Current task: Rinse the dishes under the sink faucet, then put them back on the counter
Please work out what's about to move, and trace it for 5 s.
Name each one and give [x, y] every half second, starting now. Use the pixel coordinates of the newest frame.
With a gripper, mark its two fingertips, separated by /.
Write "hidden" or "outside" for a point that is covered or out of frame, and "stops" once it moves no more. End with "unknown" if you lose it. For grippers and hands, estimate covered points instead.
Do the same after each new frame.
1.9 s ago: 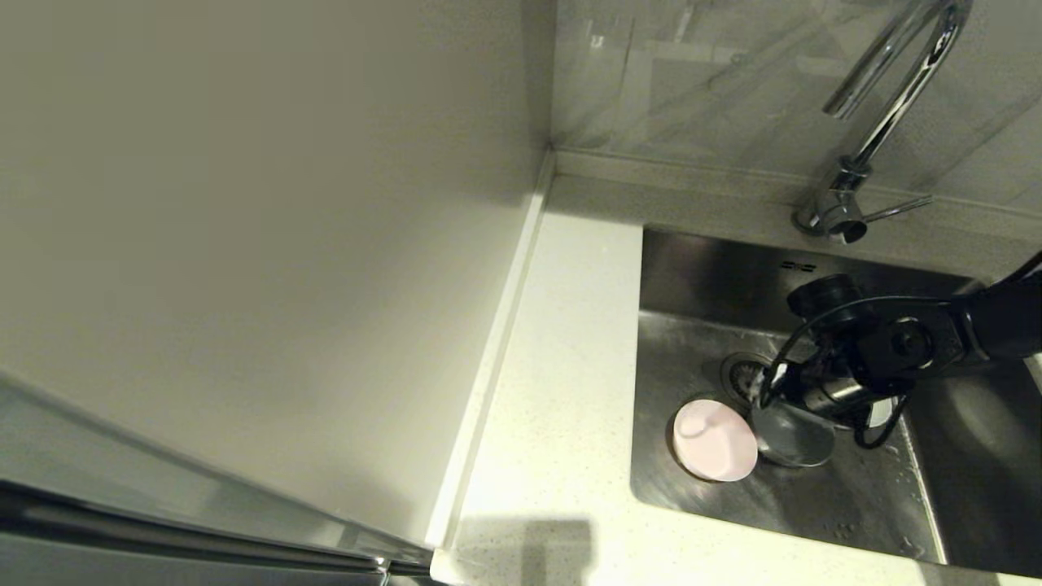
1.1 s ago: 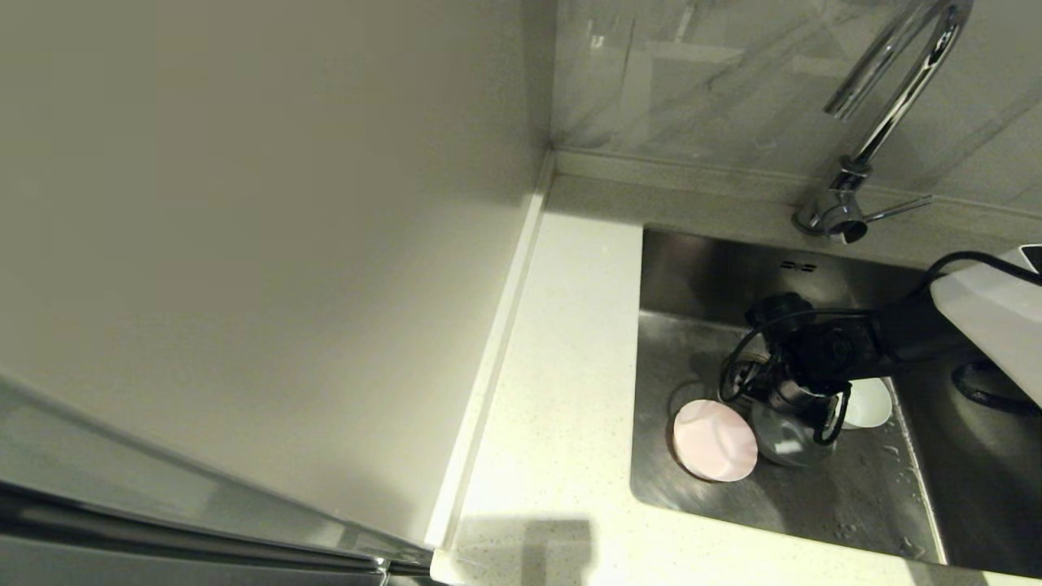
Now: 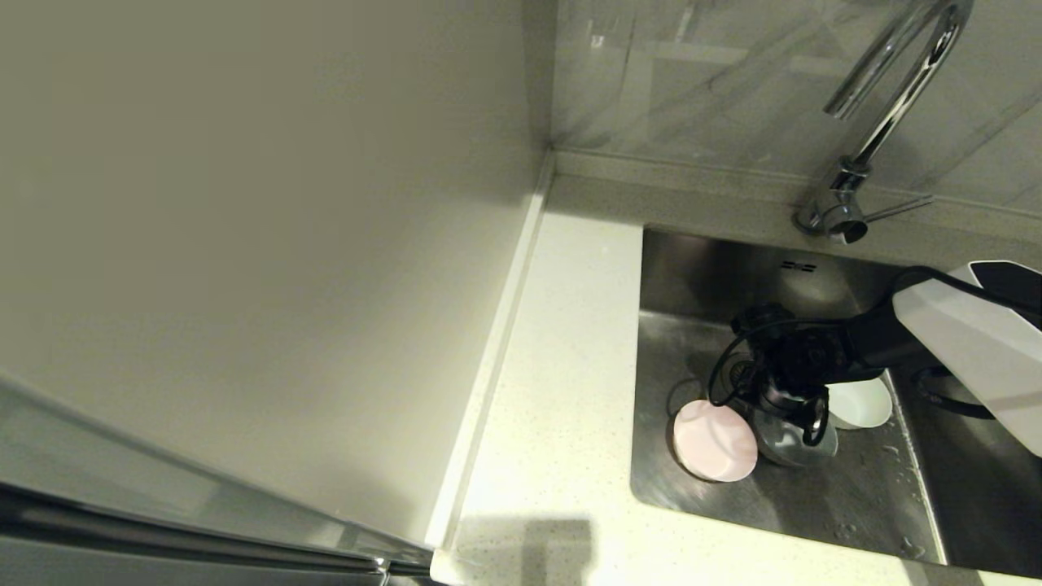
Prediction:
grey-blue bowl: [796, 430] [791, 394] [786, 359] [774, 296] [790, 251] [860, 270] [982, 291] hidden hidden hidden hidden
robot's right gripper: [755, 401]/[782, 413] [779, 394]/[781, 395] [789, 345]/[791, 346] [760, 250]/[760, 252] [792, 213]/[792, 215] [841, 224]/[841, 226] [934, 283]/[935, 285] outside outside outside outside

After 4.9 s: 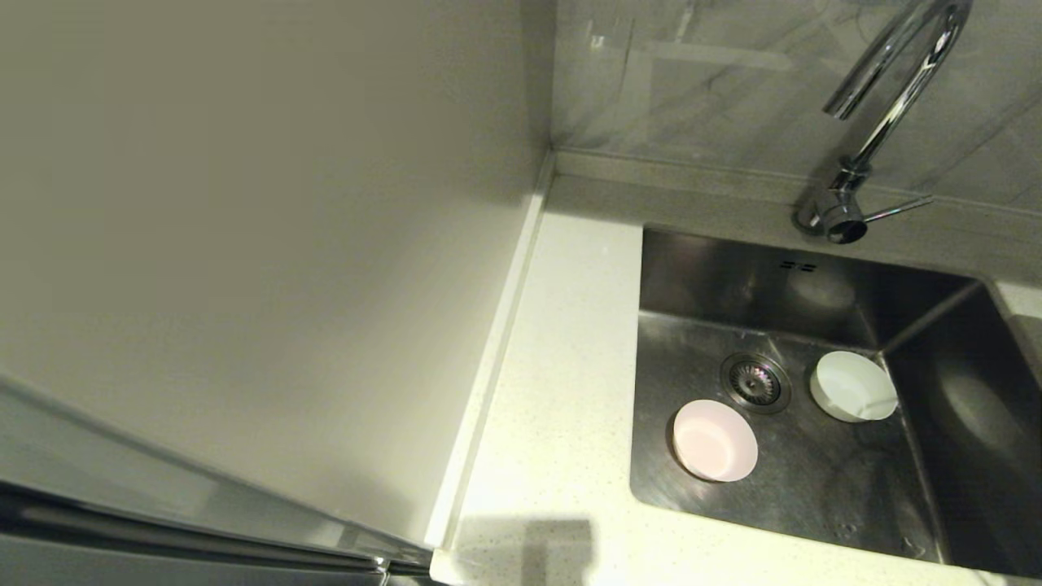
pale green bowl: [853, 387] [853, 387] [853, 387] [853, 387] [853, 387] [853, 387] [853, 387] [859, 391] [876, 401] [901, 395] [896, 371]
robot's right gripper: outside outside [951, 298]/[1034, 297] [864, 336]/[946, 336] [824, 368]/[897, 367] [807, 374]/[876, 373] [802, 376]/[868, 376] [809, 384]/[857, 384] [833, 395]/[835, 395] [850, 389]/[852, 389] [865, 353]/[867, 353]

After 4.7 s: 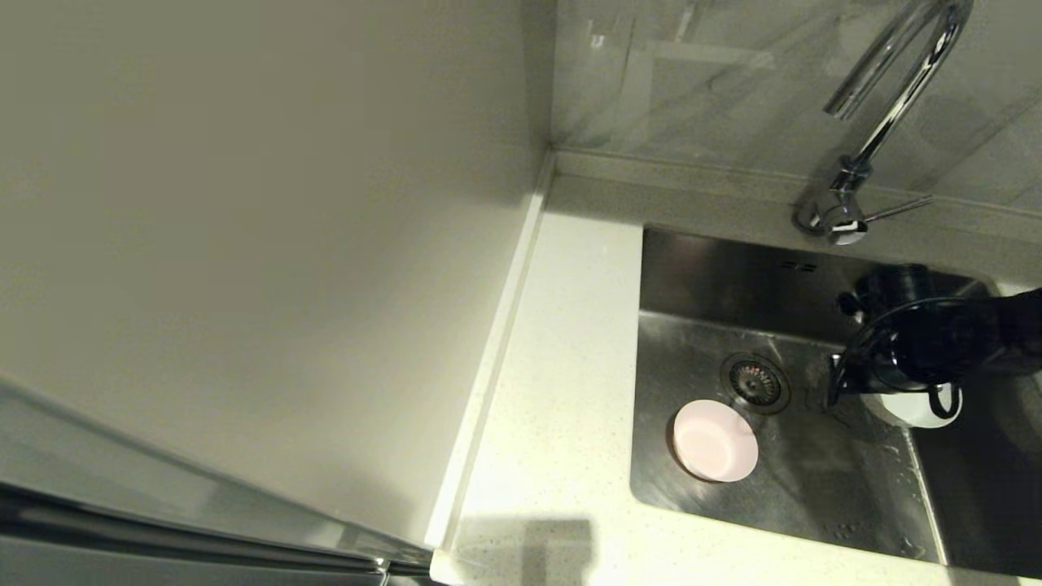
pale green bowl: [910, 391] [889, 361] [869, 331] [865, 321] [895, 352] hidden hidden hidden hidden hidden hidden
robot's right gripper: [859, 379]/[861, 379] [853, 341]/[855, 341] [827, 226]/[827, 228] [845, 272]/[845, 275] [874, 272]/[874, 274] outside outside outside outside outside [1040, 373]/outside

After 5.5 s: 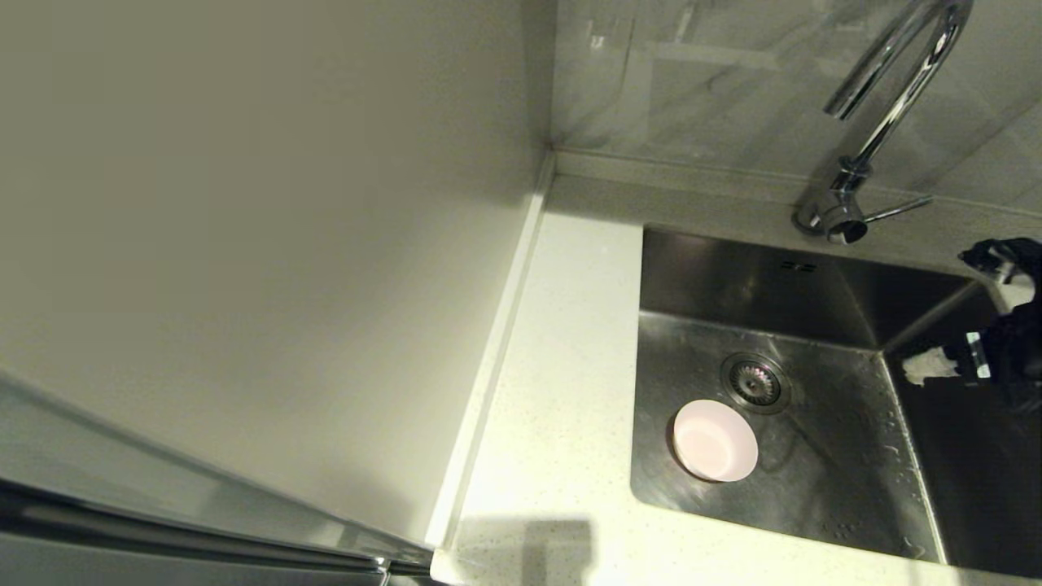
pink bowl: [715, 441] [715, 441] [715, 441] [715, 441] [715, 441] [716, 440] [718, 438] [739, 396] [848, 355] [1009, 303] hidden
robot's right gripper: [911, 367]/[992, 360] [843, 404]/[901, 376] [778, 424]/[828, 393] [739, 427]/[788, 396] [731, 442]/[778, 412] [721, 440]/[760, 418] [740, 427]/[741, 426] [770, 385]/[772, 384] [890, 350]/[892, 350] outside outside

